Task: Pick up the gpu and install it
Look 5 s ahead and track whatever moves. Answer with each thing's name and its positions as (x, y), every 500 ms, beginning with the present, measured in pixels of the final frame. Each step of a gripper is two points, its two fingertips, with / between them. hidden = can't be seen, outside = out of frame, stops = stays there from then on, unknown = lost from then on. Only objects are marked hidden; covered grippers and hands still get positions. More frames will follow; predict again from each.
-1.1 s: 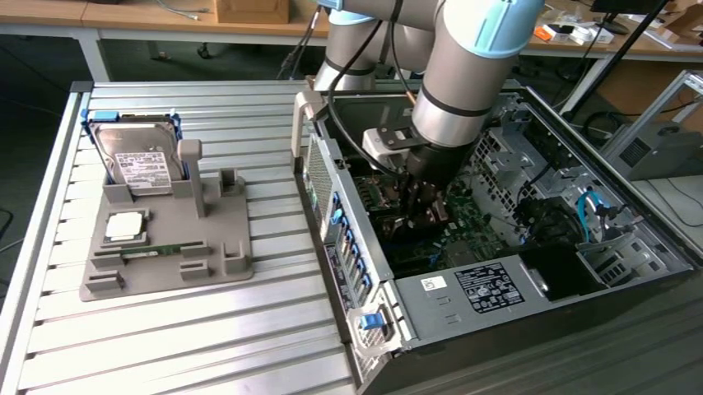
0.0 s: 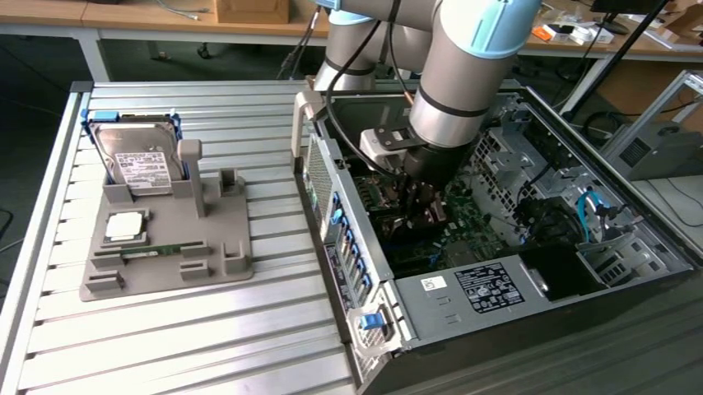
gripper: (398, 220)/(402, 229) (398, 220)/(402, 229) (396, 217)/(403, 231) (395, 214)/(405, 234) (397, 213)/(407, 233) (401, 205)/(412, 225) (405, 204)/(414, 220) (410, 213)/(412, 218) (418, 216)/(419, 216) (431, 214)/(431, 214) (443, 213)/(443, 213)

